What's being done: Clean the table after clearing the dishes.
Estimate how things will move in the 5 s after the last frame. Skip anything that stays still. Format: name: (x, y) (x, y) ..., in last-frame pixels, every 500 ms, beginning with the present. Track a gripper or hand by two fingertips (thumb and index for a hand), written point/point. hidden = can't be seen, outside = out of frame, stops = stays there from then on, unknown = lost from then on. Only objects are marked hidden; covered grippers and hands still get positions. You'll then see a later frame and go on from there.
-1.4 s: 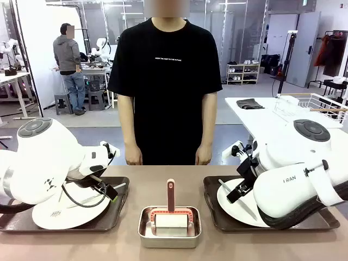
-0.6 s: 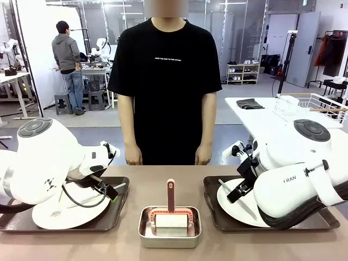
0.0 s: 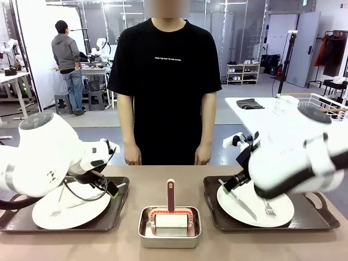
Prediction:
dark brown tray: (64, 204) (64, 204) (64, 204) (64, 204) (64, 204) (64, 204) (64, 204) (64, 204) (68, 202) (93, 186) (146, 163)
white plate: (71, 205) (71, 205) (71, 205) (71, 205) (71, 205) (71, 205) (71, 205) (71, 205) (74, 203) (99, 187) (150, 162)
silver table knife: (97, 196) (97, 196) (97, 196) (97, 196) (97, 196) (97, 196) (97, 196) (97, 196) (99, 194) (117, 182) (160, 160)
silver fork: (59, 200) (59, 200) (59, 200) (59, 200) (59, 200) (59, 200) (59, 200) (59, 200) (62, 198) (86, 182) (140, 160)
hand on the left: (141, 164)/(137, 167) (141, 164)/(137, 167) (141, 164)/(137, 167) (141, 164)/(137, 167) (141, 164)/(137, 167) (139, 164)/(135, 167) (113, 160)/(109, 164) (63, 167)/(57, 173) (45, 175)/(36, 180) (69, 166)/(60, 170) (123, 153)/(117, 155)
hand on the right: (196, 164)/(200, 167) (196, 164)/(200, 167) (196, 164)/(200, 167) (196, 164)/(200, 167) (196, 164)/(200, 167) (194, 164)/(198, 167) (176, 160)/(180, 164) (142, 168)/(147, 174) (127, 177)/(133, 184) (143, 167)/(149, 173) (173, 147)/(177, 152)
robot's left gripper: (115, 197)/(97, 186) (109, 160)/(95, 161) (71, 123)/(71, 138) (0, 116)/(12, 139) outside outside outside stops
robot's right gripper: (245, 181)/(227, 190) (248, 159)/(235, 156) (266, 144)/(260, 124) (313, 146)/(312, 121) outside outside stops

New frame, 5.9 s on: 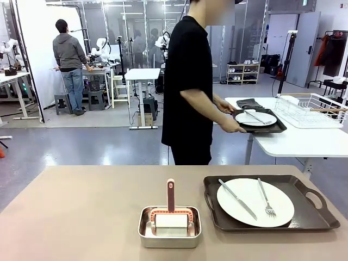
silver table knife: (254, 116) (257, 115) (259, 115) (260, 114) (260, 114) (260, 114) (260, 114) (260, 114) (260, 101) (274, 98) (276, 100)
silver fork: (257, 122) (260, 121) (262, 120) stops
dark grey cloth: (250, 104) (250, 104) (249, 104) (249, 103) (248, 96) (246, 90) (247, 100) (250, 102) (254, 97) (262, 96) (262, 97)
hand on the left: (245, 130)/(241, 132) (255, 128)/(250, 130) (248, 129)/(244, 132) (237, 130)/(233, 134) (239, 121)/(235, 125) (244, 109)/(241, 114) (247, 104)/(247, 110) (253, 108)/(252, 113) (258, 101)/(257, 105) (267, 98)/(268, 102) (267, 98)/(268, 103)
hand on the right: (234, 109)/(231, 113) outside outside (239, 100)/(244, 99) (241, 91)/(245, 89) (241, 84)/(245, 82) (238, 94)/(243, 94) (247, 105)/(251, 107) outside outside outside
robot's left gripper: outside outside outside (42, 125)/(43, 128) (89, 152)/(90, 144) (113, 180)/(116, 166) (110, 177)/(114, 164) (120, 178)/(123, 164) (156, 176)/(159, 161) (168, 178)/(169, 163) (170, 184)/(171, 169)

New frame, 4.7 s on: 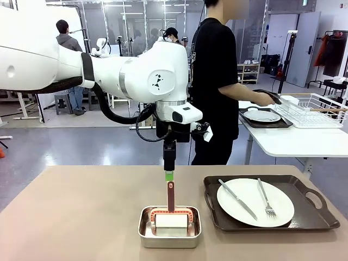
pink lint roller: (171, 213) (171, 213) (171, 213) (171, 213) (171, 213) (171, 213) (172, 211) (175, 196) (173, 184) (171, 180) (171, 181)
silver table knife: (283, 102) (271, 99) (260, 96) (255, 90) (275, 71) (283, 86) (285, 94) stops
silver fork: (264, 119) (264, 119) (264, 119) (264, 119) (264, 119) (264, 119) (264, 119) (264, 119) (262, 113) (262, 86) (258, 82)
dark grey cloth: (266, 97) (260, 96) (253, 95) (248, 95) (251, 99) (248, 96) (250, 94) (251, 95) (256, 84) (258, 92) (256, 87)
hand on the left: (271, 99)/(273, 104) (265, 97)/(265, 102) (259, 94)/(257, 100) (254, 94)/(251, 100) (255, 102)/(251, 107) (253, 97)/(251, 104) (256, 95)/(254, 102) (257, 96)/(255, 102) (264, 87)/(260, 93) (260, 94)/(260, 98) (257, 87)/(258, 93)
hand on the right: outside outside outside outside (273, 76)/(277, 73) (281, 90)/(285, 88) (273, 100)/(278, 97) (258, 115)/(263, 115) (256, 112)/(260, 111) (256, 87)/(257, 89) (250, 79)/(251, 83)
robot's left gripper: (170, 180)/(171, 165) (171, 189)/(172, 173) (173, 200)/(175, 183) (173, 205)/(175, 188) (172, 207)/(173, 194) (172, 204)/(173, 199) (172, 202)/(173, 199) (177, 189)/(177, 184) (171, 166)/(171, 162) stops

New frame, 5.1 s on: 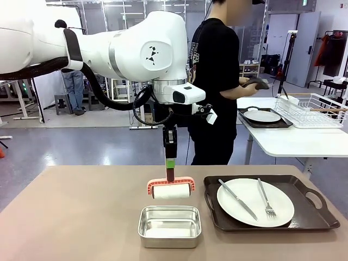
pink lint roller: (171, 181) (146, 156) (127, 167) (115, 174) (114, 174) (114, 178) (114, 184) (113, 190) (110, 192) (107, 194) (80, 195)
silver fork: (257, 83) (257, 81) (259, 82) (258, 83) (256, 84) (256, 81) (259, 76) (264, 74) (276, 86) (288, 98) (288, 98)
dark grey cloth: (256, 85) (258, 87) (259, 88) (258, 89) (251, 88) (248, 88) (248, 88) (248, 90) (249, 96) (251, 102) (254, 101)
hand on the left: (257, 84)/(257, 91) (262, 85)/(260, 92) (264, 87)/(264, 93) (262, 88)/(263, 93) (256, 86)/(256, 91) (254, 86)/(254, 92) (255, 87)/(254, 93) (255, 89)/(254, 96) (253, 95)/(253, 101) (251, 101)/(253, 107) (259, 98)/(258, 104)
hand on the right: (249, 79)/(250, 83) (247, 82)/(248, 85) (247, 83)/(248, 86) (246, 83)/(247, 86) (243, 82)/(244, 85) (247, 79)/(249, 80) (256, 74)/(259, 73) (264, 72)/(268, 70) (263, 86)/(268, 85) (263, 100)/(269, 100) (248, 111)/(245, 113)
robot's left gripper: (172, 167)/(171, 163) (142, 141)/(140, 140) (111, 157)/(106, 159) (112, 162)/(107, 164) (112, 161)/(107, 163) (106, 165)/(102, 168) (108, 176)/(105, 180) (105, 180)/(102, 183) (106, 184)/(103, 188) (96, 185)/(93, 189) (69, 187)/(67, 191)

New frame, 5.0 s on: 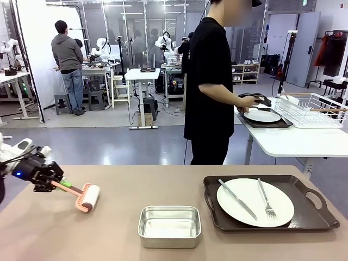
pink lint roller: (80, 195) (60, 197) (42, 199) (27, 201) (11, 204) (1, 206) hidden hidden hidden hidden hidden
white plate: (262, 116) (262, 106) (261, 99) (261, 98) (261, 96) (262, 95) (262, 94) (262, 91) (265, 84) (269, 77) (297, 68)
dark grey cloth: (254, 101) (265, 92) (269, 88) (262, 89) (256, 91) (259, 92) (270, 98) (262, 98) (261, 102) (260, 106) (249, 112)
hand on the left: (259, 98)/(258, 104) (269, 91)/(270, 96) (273, 86)/(274, 92) (267, 88)/(268, 93) (260, 89)/(262, 94) (263, 90)/(267, 95) (274, 99)/(278, 104) (267, 96)/(265, 102) (264, 99)/(263, 105) (262, 102)/(261, 108) (254, 111)/(252, 116)
hand on the right: (248, 111)/(245, 113) (250, 101)/(247, 105) (250, 95)/(248, 99) (248, 93)/(247, 97) (247, 90)/(245, 95) (246, 89)/(245, 93) (246, 88)/(245, 92) (245, 86)/(243, 89) (250, 81)/(247, 85) (255, 75)/(251, 80) (285, 63)/(283, 63)
robot's left gripper: (69, 187)/(67, 191) (45, 190)/(42, 193) (31, 190)/(28, 194) (19, 190)/(15, 194) (1, 189)/outside outside outside outside stops

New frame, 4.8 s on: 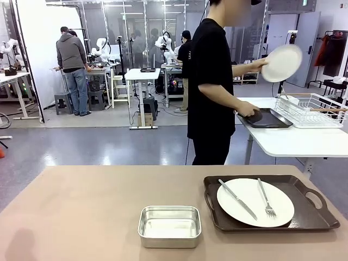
pink lint roller: hidden hidden (14, 140) (86, 127) (119, 139) (123, 142) (128, 146) (148, 176) (160, 196) (168, 200) (170, 206)
white plate: (282, 63) (314, 77) (321, 99) (326, 101) stops
dark grey cloth: (251, 114) (246, 109) (241, 110) (250, 98) (256, 92) (255, 93) (254, 94) (249, 104) stops
hand on the left: (258, 109)/(254, 114) (248, 113)/(250, 119) (243, 114)/(246, 119) (250, 103)/(251, 107) (259, 94)/(256, 98) (247, 114)/(243, 118) (235, 134)/(231, 138) (219, 140)/(212, 144) (235, 134)/(230, 138) (228, 135)/(222, 140) outside
hand on the right: (268, 63)/(263, 68) (304, 67)/(305, 62) (317, 83)/(321, 79) (321, 79)/(328, 74) (256, 85)/(251, 86) (254, 87)/(248, 89) (253, 88)/(245, 91) (248, 99)/(251, 97) outside outside (226, 132)/(229, 133)
robot's left gripper: outside outside (18, 127)/(12, 125) (90, 118)/(87, 115) (120, 130)/(119, 126) (127, 134)/(127, 129) (127, 136)/(127, 132) (147, 164)/(147, 159) (160, 186)/(161, 181) (169, 190)/(169, 185) (171, 195)/(172, 191)

